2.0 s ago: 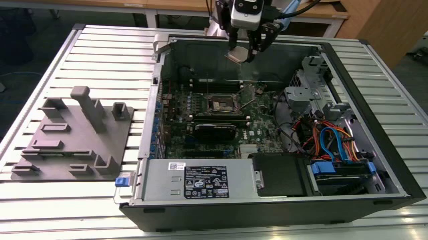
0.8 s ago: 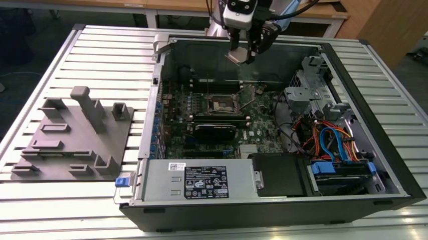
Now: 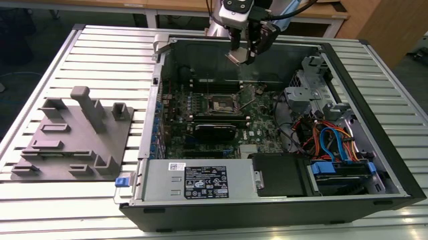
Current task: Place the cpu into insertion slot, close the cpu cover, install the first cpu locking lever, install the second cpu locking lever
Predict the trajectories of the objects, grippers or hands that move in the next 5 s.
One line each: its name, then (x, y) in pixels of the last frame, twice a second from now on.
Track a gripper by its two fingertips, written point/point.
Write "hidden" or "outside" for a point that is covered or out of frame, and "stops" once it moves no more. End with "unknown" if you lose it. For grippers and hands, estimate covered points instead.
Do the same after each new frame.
gripper: (246, 68)/(234, 57) (246, 68)/(234, 57) (246, 68)/(234, 57) (246, 69)/(234, 58) (246, 70)/(235, 59) (245, 72)/(235, 60) (244, 74)/(235, 61) (243, 75)/(235, 63) stops

